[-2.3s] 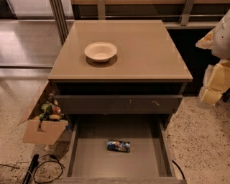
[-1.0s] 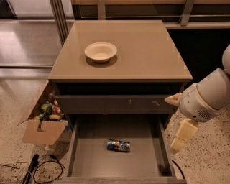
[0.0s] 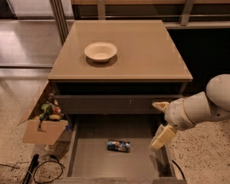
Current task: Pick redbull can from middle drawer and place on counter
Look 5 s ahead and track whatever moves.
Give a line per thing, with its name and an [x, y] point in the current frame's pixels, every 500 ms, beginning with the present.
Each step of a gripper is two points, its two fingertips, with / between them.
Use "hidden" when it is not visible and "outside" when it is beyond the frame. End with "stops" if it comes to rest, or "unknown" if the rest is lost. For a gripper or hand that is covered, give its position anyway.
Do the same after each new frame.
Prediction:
robot gripper: [152, 104]/[151, 149] [151, 110]/[147, 154] [149, 120]/[142, 165] [144, 125]/[133, 166] [140, 124]/[129, 163] [138, 122]/[128, 158] [135, 123]/[125, 157] [132, 125]/[123, 157] [127, 127]/[119, 159] [123, 130]/[117, 160] [121, 134]/[116, 157]

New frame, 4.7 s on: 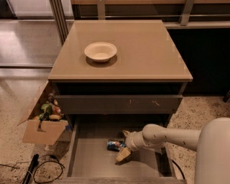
blue Red Bull can: [119, 146] [118, 146] [118, 146] [118, 146] [118, 145] [119, 143] [121, 138] [124, 128] [128, 118] [131, 108] [135, 89]
robot gripper: [123, 131]/[116, 160] [121, 135]/[116, 155] [118, 139]/[115, 151] [118, 140]/[115, 151] [118, 139]/[115, 150] [120, 136]/[117, 149] [121, 132]/[120, 145] [125, 121]/[123, 135] [129, 111]/[126, 125] [133, 100]/[130, 115] [136, 80]/[134, 97]

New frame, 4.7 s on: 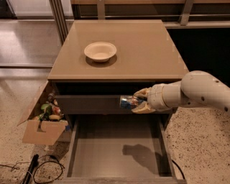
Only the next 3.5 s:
blue Red Bull can: [133, 103] [136, 82] [139, 61] [139, 47] [138, 50] [137, 54] [136, 59] [135, 61]
robot gripper: [134, 95]/[132, 110] [137, 73]/[135, 90] [140, 51]/[138, 69] [142, 38]/[139, 55] [140, 41]/[137, 58] [139, 46]/[136, 62] [138, 51]/[135, 66] [137, 54]/[135, 68]

